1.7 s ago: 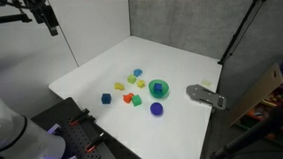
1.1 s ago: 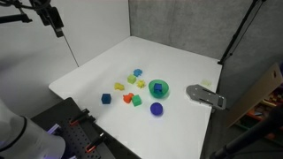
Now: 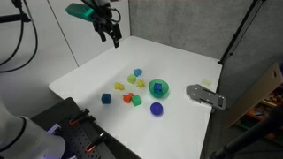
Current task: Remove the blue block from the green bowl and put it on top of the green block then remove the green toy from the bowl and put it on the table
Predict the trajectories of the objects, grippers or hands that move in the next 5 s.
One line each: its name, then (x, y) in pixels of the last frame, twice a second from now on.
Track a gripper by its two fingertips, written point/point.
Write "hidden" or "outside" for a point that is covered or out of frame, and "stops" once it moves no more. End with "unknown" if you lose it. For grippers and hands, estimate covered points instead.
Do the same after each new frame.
gripper: (117, 48)/(105, 42) (136, 56)/(124, 51) (146, 67)/(136, 61) (152, 72)/(141, 66) (153, 72)/(142, 66) (160, 74)/(149, 69) (163, 80)/(152, 76) (164, 84)/(153, 81) (165, 87)/(154, 84) (164, 88)/(153, 85) (161, 87)/(155, 85)

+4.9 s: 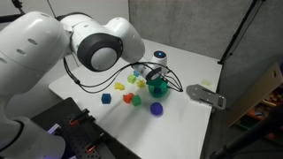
blue block: (158, 88) (160, 86) (161, 83) (160, 90) (157, 103) (155, 117) (151, 117) (146, 111) (141, 104) (138, 99) (135, 95)
gripper: (161, 87)/(154, 85) (163, 85)/(157, 84) (164, 81)/(158, 80) (167, 85)/(160, 83) (166, 104)/(159, 101) (160, 119)/(153, 115) (156, 122)/(149, 118) (149, 116)/(142, 112) (146, 105)/(139, 102) (142, 96)/(136, 93) (140, 95)/(135, 92)

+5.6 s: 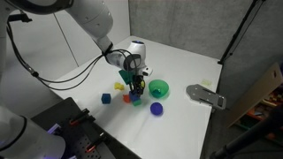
gripper: (138, 97)/(136, 93) (140, 97)/(138, 92) (140, 96)/(138, 91) (140, 97)/(138, 92) (140, 97)/(138, 91) (141, 96)/(138, 88) (148, 87)/(142, 79) (158, 83)/(150, 77) (162, 87)/(152, 82) (162, 92)/(153, 87) (160, 95)/(151, 91)

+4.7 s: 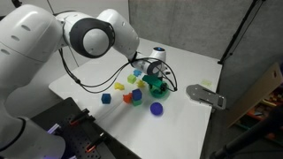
dark green toy: (157, 93) (157, 93) (157, 93) (157, 94) (159, 94) (162, 89) (158, 82) (146, 75) (135, 68) (128, 77) (121, 86)
gripper: (161, 94)/(152, 89) (159, 96)/(150, 91) (162, 96)/(152, 93) (162, 99)/(154, 97) (161, 99)/(157, 97) (164, 92)/(161, 91) (164, 83)/(161, 82) (153, 72)/(149, 71) (136, 70)/(133, 69) (127, 77)/(124, 76) (121, 88)/(118, 87)

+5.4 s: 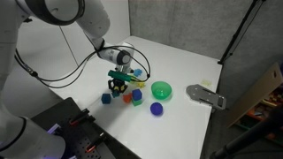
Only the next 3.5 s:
dark green toy: (116, 93) (112, 104) (110, 112) stops
gripper: (117, 97)/(113, 96) (114, 104)/(109, 102) (118, 105)/(106, 101) (128, 99)/(116, 95) (137, 88)/(125, 85) (147, 79)/(134, 75) (150, 68)/(138, 64) (141, 61)/(128, 57)

